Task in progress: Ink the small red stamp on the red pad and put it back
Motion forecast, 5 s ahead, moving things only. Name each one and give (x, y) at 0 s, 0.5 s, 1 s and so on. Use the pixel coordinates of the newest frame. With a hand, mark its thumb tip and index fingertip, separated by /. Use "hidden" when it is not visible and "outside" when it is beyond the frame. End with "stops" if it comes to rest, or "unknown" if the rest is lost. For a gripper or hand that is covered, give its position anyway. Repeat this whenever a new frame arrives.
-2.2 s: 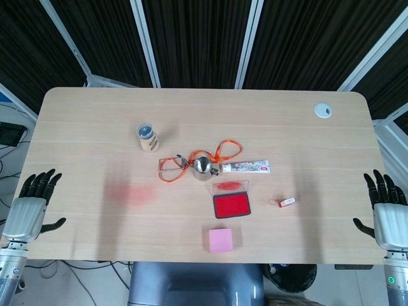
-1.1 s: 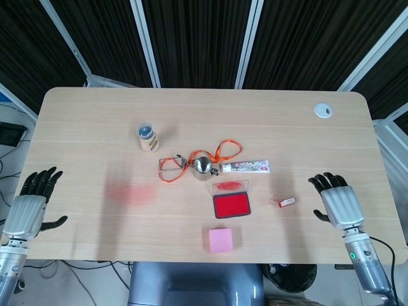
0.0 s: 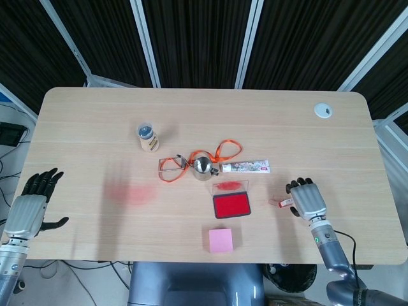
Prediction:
small red and white stamp: (287, 202) (287, 202) (287, 202) (287, 202) (286, 200) (277, 203) (254, 203) (242, 204) (235, 205) stops
right robot hand: (291, 208)/(288, 191) (289, 207)/(286, 194) (286, 206)/(284, 197) (286, 205)/(284, 198) (285, 203)/(283, 197) (276, 207)/(274, 200) (254, 207)/(251, 200) (242, 208)/(239, 200) (235, 208)/(232, 200) stops

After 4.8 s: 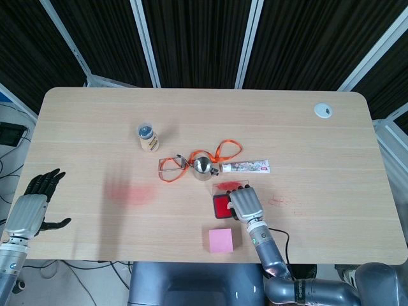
small red and white stamp: (232, 205) (231, 203) (232, 204) (232, 205) (236, 202) (257, 195) (271, 196) (272, 196) (277, 196) stops
right robot hand: (232, 208)/(230, 201) (231, 207)/(229, 200) (232, 208)/(230, 200) (232, 208)/(231, 201) (235, 206)/(233, 198) (256, 199)/(255, 191) (269, 200)/(269, 192) (271, 200)/(271, 192) (276, 199)/(276, 191) (279, 199)/(278, 192) (280, 200)/(279, 192)

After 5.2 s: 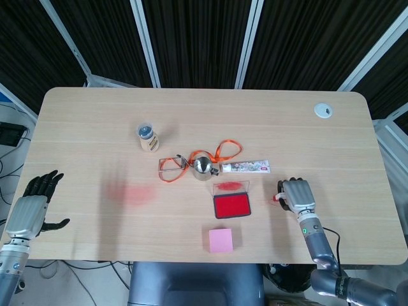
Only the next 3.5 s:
right robot hand: (280, 200)/(280, 192) (281, 200)/(280, 193) (282, 201)/(281, 194) (282, 201)/(282, 194) (283, 201)/(281, 189) (284, 205)/(280, 181) (288, 210)/(282, 171) (294, 209)/(287, 168)

